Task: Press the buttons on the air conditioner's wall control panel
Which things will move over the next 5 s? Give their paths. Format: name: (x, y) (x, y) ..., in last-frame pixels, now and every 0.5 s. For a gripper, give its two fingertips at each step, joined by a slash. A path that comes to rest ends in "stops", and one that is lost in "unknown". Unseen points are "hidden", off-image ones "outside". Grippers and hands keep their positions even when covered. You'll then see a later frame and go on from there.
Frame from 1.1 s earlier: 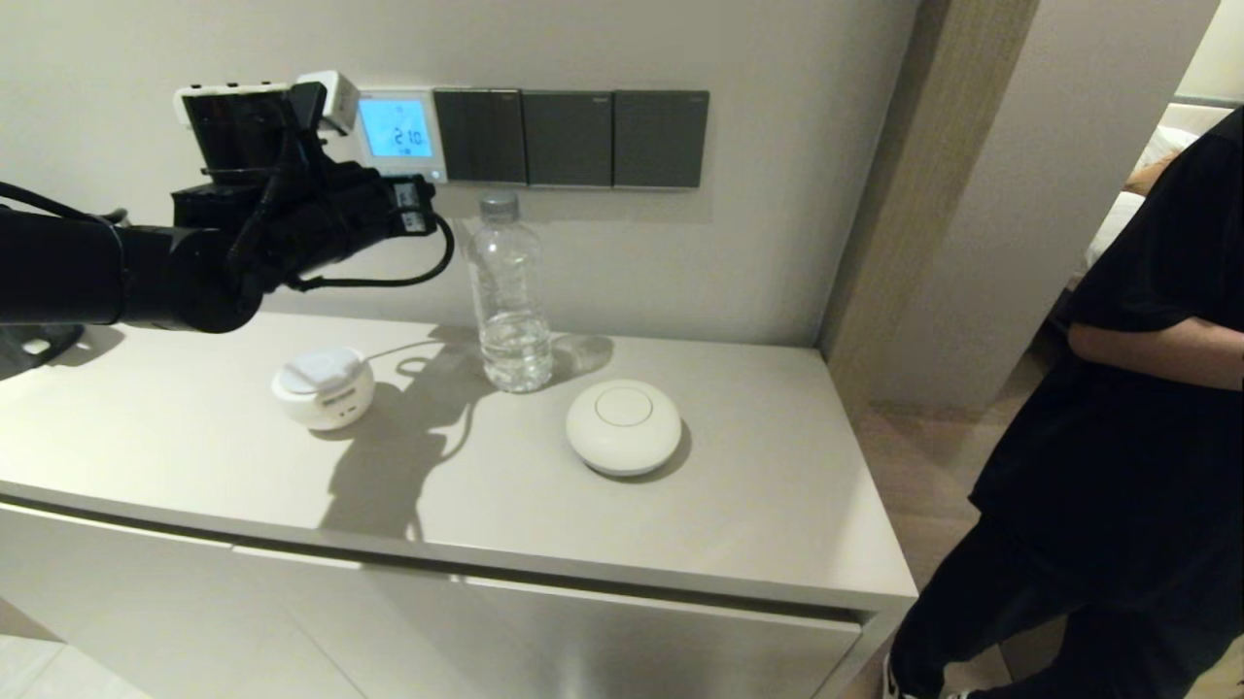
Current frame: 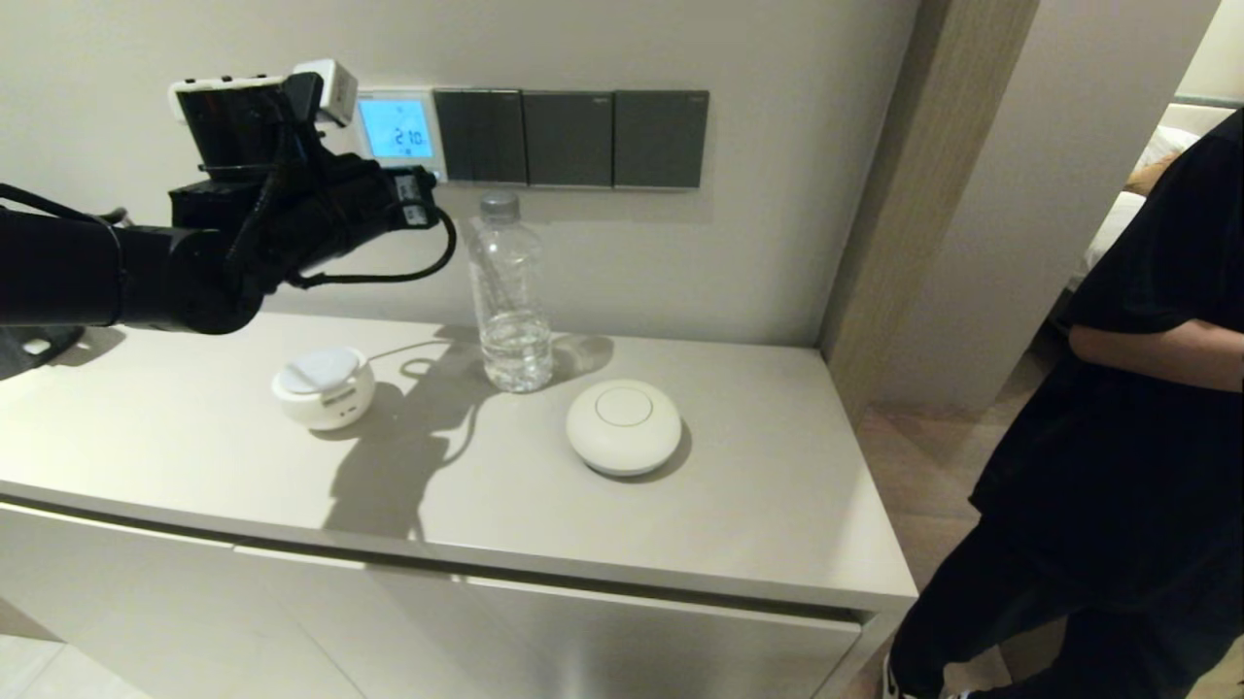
robot's left gripper: (429, 176)/(430, 176) (433, 182)/(435, 182) (403, 146)/(405, 146) (277, 76)/(279, 76) outside outside outside outside outside stops

